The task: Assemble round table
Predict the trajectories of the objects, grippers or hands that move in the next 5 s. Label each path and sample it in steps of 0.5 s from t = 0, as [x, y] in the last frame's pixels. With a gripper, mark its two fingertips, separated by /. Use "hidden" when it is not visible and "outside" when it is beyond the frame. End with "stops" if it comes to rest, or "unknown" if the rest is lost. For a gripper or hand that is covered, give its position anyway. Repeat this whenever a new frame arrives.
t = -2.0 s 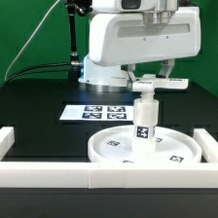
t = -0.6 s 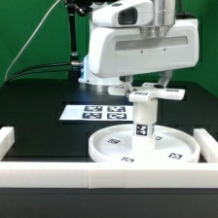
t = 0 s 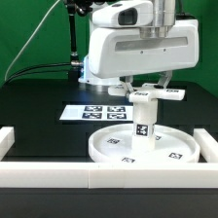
gripper: [135, 99]/[156, 96] [135, 99]/[156, 96] [134, 99]/[158, 96] [134, 99]/[160, 98] [139, 98]/[159, 100] [144, 98]/[155, 102] [148, 98]/[150, 102] [151, 97]/[146, 102] [153, 96]/[145, 103] [156, 82]/[150, 88] [156, 83]/[156, 89]

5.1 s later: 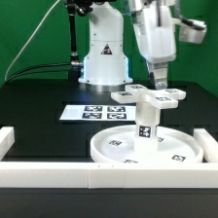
gripper: [156, 82]/[161, 87] [155, 83]/[176, 86] [150, 84]/[182, 84] [151, 84]/[190, 84] [150, 86]/[187, 83] [154, 87]/[178, 83] [157, 88]/[170, 83] [158, 90]/[164, 84] [145, 91]/[154, 85] [143, 98]/[155, 91] [143, 100]/[151, 94]

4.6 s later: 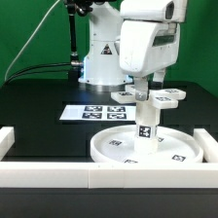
gripper: [143, 99]/[155, 92] [143, 99]/[151, 95] [141, 99]/[153, 95] [134, 98]/[158, 97] [136, 97]/[162, 98] [137, 96]/[160, 99] [144, 95]/[156, 100] [149, 96]/[151, 101] [147, 87]/[152, 95] [147, 81]/[159, 87] [142, 84]/[174, 87]

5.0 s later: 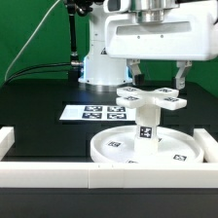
gripper: [142, 84]/[174, 87] [140, 86]/[178, 86] [139, 86]/[175, 84] [138, 86]/[169, 83] [141, 91]/[158, 86] [143, 92]/[148, 86] [147, 96]/[146, 89] [151, 97]/[151, 89] [154, 96]/[153, 89] [151, 97]/[151, 90] [147, 96]/[149, 89]

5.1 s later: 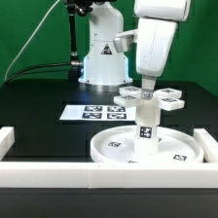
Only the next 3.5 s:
white cross-shaped table base: [150, 99] [148, 98] [146, 97] [141, 97] [140, 97] [139, 97] [141, 97] [148, 97]
white cylindrical table leg: [147, 123] [146, 122] [144, 122] [140, 121] [139, 121] [138, 120] [140, 121] [146, 120]
white round tabletop: [147, 148] [145, 147] [143, 147] [140, 147] [138, 146] [137, 146] [140, 146] [145, 145]
gripper: [147, 97]/[149, 90] [146, 103]/[148, 94] [144, 104]/[146, 97] [139, 103]/[145, 98] [131, 100]/[151, 98] [128, 99]/[153, 99] [128, 99]/[153, 101] [139, 97]/[158, 102]

